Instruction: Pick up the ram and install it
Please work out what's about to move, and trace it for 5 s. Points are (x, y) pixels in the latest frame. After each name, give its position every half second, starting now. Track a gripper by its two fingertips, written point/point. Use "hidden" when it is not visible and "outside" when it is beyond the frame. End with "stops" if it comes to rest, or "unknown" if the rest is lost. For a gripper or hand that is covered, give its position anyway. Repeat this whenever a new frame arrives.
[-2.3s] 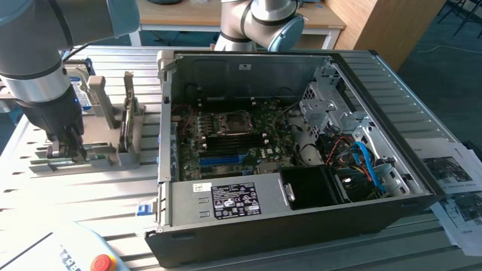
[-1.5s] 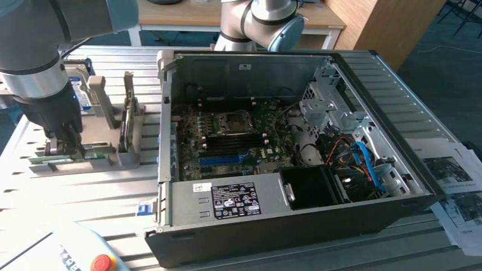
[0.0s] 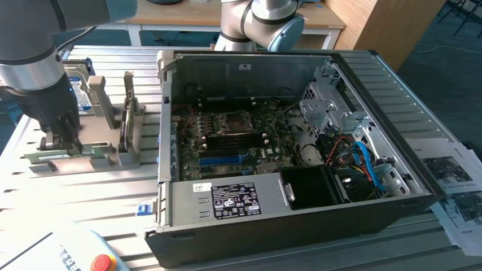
green RAM stick: (63, 155) (62, 153) (61, 151) (59, 149) (57, 145) (55, 142) (53, 140) (51, 138) (49, 135) (46, 131) (43, 128)
gripper: (83, 153)/(83, 154) (82, 151)/(82, 152) (81, 149)/(81, 150) (80, 147)/(79, 148) (78, 144)/(78, 145) (76, 139)/(75, 140) (74, 137)/(74, 138) (73, 134)/(72, 135) (71, 131)/(71, 132) (69, 127)/(68, 128) (67, 123)/(66, 124)

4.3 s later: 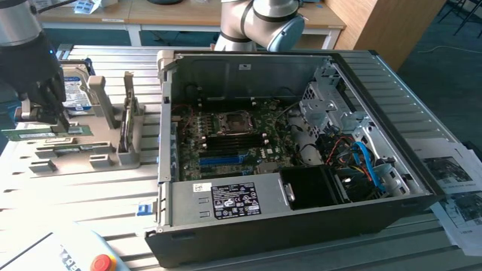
green RAM stick: (47, 132) (44, 129) (41, 125) (38, 121) (35, 117) (32, 113) (29, 108) (25, 103) (21, 98) (19, 95) (17, 92)
gripper: (70, 129)/(69, 129) (68, 125)/(67, 125) (65, 121)/(65, 121) (63, 116)/(62, 117) (60, 111)/(60, 112) (58, 107)/(57, 107) (55, 101)/(54, 102) (52, 97)/(52, 97) (50, 92)/(49, 93) (48, 88)/(47, 88) (47, 86)/(46, 86)

